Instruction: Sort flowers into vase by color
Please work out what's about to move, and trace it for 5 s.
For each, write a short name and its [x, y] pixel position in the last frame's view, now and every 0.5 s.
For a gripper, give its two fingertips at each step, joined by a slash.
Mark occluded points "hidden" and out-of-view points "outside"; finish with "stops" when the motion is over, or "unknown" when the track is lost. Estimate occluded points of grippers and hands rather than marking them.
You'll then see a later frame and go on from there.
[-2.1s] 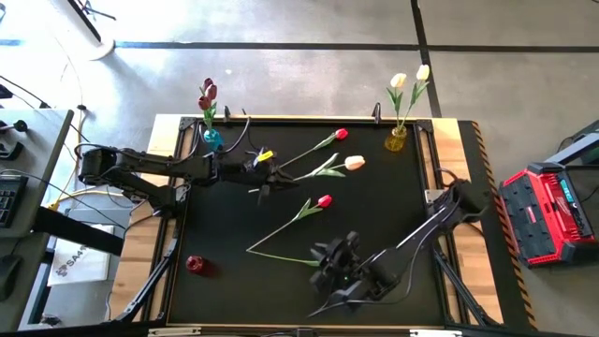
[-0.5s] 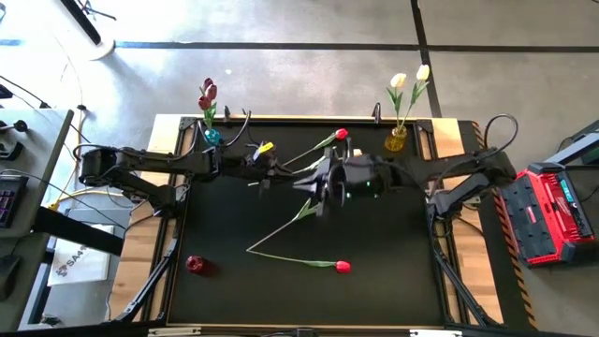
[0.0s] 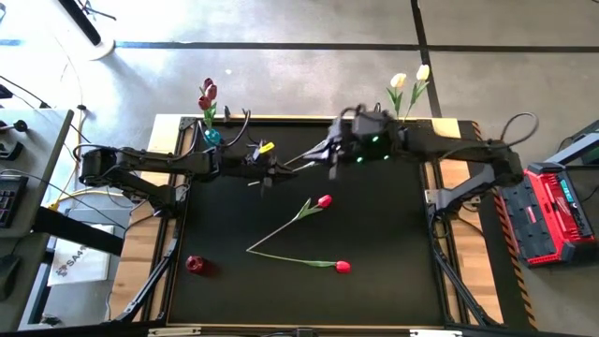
pale peach tulip: [315, 162] [314, 157] [314, 156] [313, 152] [310, 137] [307, 129] [305, 126] [303, 123] [303, 126] [304, 132] [318, 133]
left gripper: [298, 175]/[296, 171] [299, 170]/[297, 167] [299, 169]/[297, 165] [298, 165]/[296, 162] [297, 154]/[295, 151] [296, 146]/[294, 143] [296, 147]/[294, 144] [297, 148]/[295, 144] [297, 152]/[295, 149] [297, 158]/[296, 153] [296, 161]/[294, 153]
right gripper: [302, 158]/[303, 154] [336, 146]/[337, 142] [353, 149]/[354, 145] [365, 154]/[366, 150] [359, 156]/[360, 151] [347, 150]/[349, 141] [324, 145]/[327, 137] [302, 140]/[305, 134] [297, 139]/[299, 135] [298, 142]/[300, 139] [315, 142]/[316, 139]

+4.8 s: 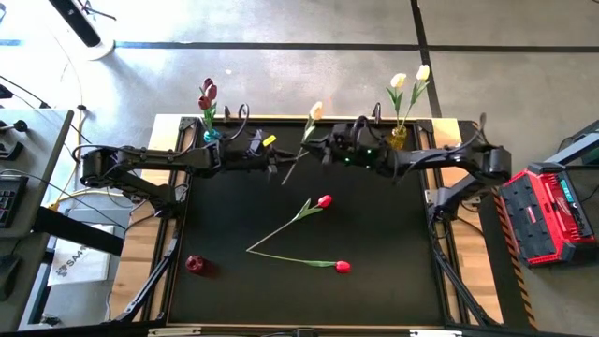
pale peach tulip: [305, 137] [337, 128] [378, 109] [406, 95] [415, 93] [414, 96] [401, 104] stops
left gripper: [297, 161]/[296, 154] [295, 161]/[292, 153] [293, 160]/[291, 153] [292, 160]/[290, 152] [292, 159]/[290, 152] [292, 159]/[290, 152] [292, 159]/[290, 152] [293, 167]/[291, 159] [293, 178]/[291, 170] [296, 175]/[294, 167] [306, 170]/[303, 159]
right gripper: [300, 145]/[302, 142] [336, 137]/[338, 134] [371, 132]/[373, 127] [390, 125]/[390, 121] [395, 120]/[395, 117] [397, 120]/[397, 115] [397, 122]/[396, 111] [393, 126]/[390, 115] [373, 145]/[369, 136] [360, 162]/[357, 155] [361, 175]/[357, 169]

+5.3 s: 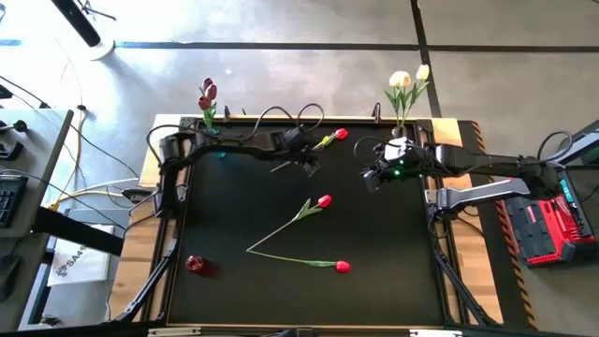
red tulip: [316, 148] [316, 148] [316, 148] [316, 148] [312, 148] [324, 136] [335, 125] [333, 135] [339, 141] [335, 132] [334, 133]
left gripper: [308, 163]/[303, 153] [305, 160]/[299, 151] [301, 160]/[297, 154] [300, 159]/[297, 155] [300, 158]/[298, 155] [305, 154]/[303, 151] [308, 153]/[306, 150] [306, 168]/[305, 166] [305, 169]/[303, 166] [298, 162]/[296, 159] [295, 162]/[294, 159]
right gripper: [363, 178]/[359, 172] [364, 182]/[360, 176] [363, 182]/[359, 175] [363, 179]/[359, 173] [362, 179]/[359, 172] [351, 171]/[349, 166] [346, 150]/[344, 141] [334, 147]/[334, 139] [334, 151]/[335, 143] [334, 145]/[336, 135] [331, 141]/[334, 134]

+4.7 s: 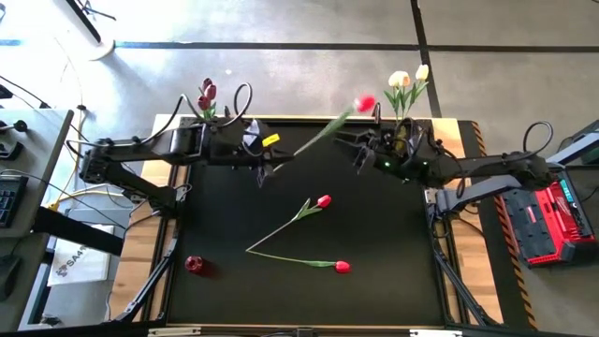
red tulip: [332, 127] [336, 138] [331, 151] [327, 164] [327, 167] [316, 166] [289, 159] [258, 172] [222, 215] [197, 243] [194, 244]
left gripper: [295, 158]/[293, 155] [296, 165]/[294, 162] [308, 172]/[307, 166] [321, 179]/[321, 169] [324, 175]/[323, 169] [315, 171]/[314, 167] [288, 165]/[286, 162] [256, 179]/[256, 176] [219, 220]/[220, 217] [193, 248]/[196, 245] [190, 251]/[193, 249]
right gripper: [333, 141]/[336, 131] [329, 141]/[332, 137] [326, 154]/[328, 149] [322, 166]/[324, 162] [323, 169]/[325, 164] [327, 165]/[330, 159] [336, 151]/[339, 143] [335, 155]/[338, 146] [318, 185]/[320, 177] [307, 204]/[308, 197] [306, 206]/[308, 200]

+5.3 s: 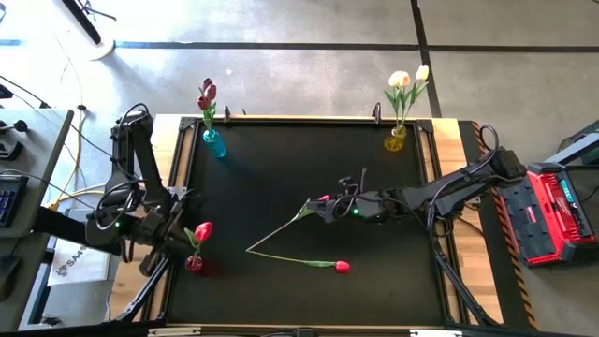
red tulip: [197, 241] [196, 255] [190, 245] [184, 245] [184, 260] [181, 272] stops
red tulip: [296, 218] [296, 218] [296, 218] [296, 218] [296, 218] [296, 218] [295, 219] [294, 219] [294, 219] [293, 216] [289, 208]
left gripper: [194, 251]/[197, 248] [189, 253]/[200, 241] [181, 245]/[194, 230] [173, 245]/[188, 231] [175, 259]/[191, 245] [182, 262]/[191, 249] [191, 237]/[198, 225] [200, 211]/[204, 201] [205, 198]/[208, 188] stops
right gripper: [306, 208]/[308, 201] [301, 220]/[302, 212] [299, 226]/[299, 217] [304, 222]/[302, 213] [309, 223]/[306, 213] [310, 222]/[307, 213] [313, 217]/[310, 209] [315, 212]/[312, 205] [316, 208]/[313, 204] [312, 201]/[310, 198] [306, 186]/[303, 183]

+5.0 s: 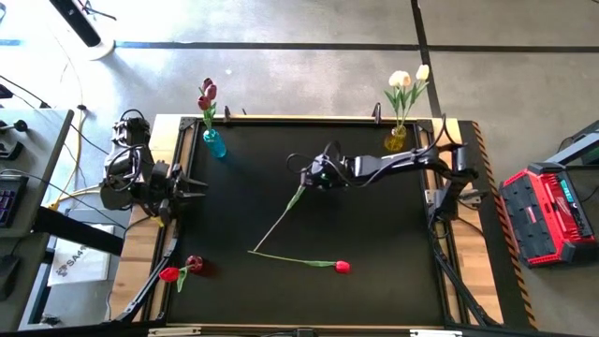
red tulip: [289, 208] [289, 208] [289, 206] [296, 205] [265, 195] [246, 194] [231, 196] [233, 197] [230, 200] [212, 207] [194, 215]
left gripper: [206, 195]/[209, 184] [207, 192]/[208, 181] [206, 192]/[208, 182] [206, 192]/[208, 182] [205, 195]/[207, 185] [211, 200]/[212, 186] [219, 206]/[219, 187] [229, 205]/[228, 194] [233, 206]/[232, 201] [214, 213]/[215, 209] [195, 220]/[197, 216]
right gripper: [306, 186]/[303, 183] [305, 187]/[302, 184] [300, 187]/[298, 184] [300, 183]/[297, 181] [263, 172]/[262, 169] [242, 172]/[241, 169] [227, 176]/[227, 172] [228, 182]/[227, 178] [230, 185]/[230, 180] [238, 173]/[241, 167] [245, 161]/[252, 153]

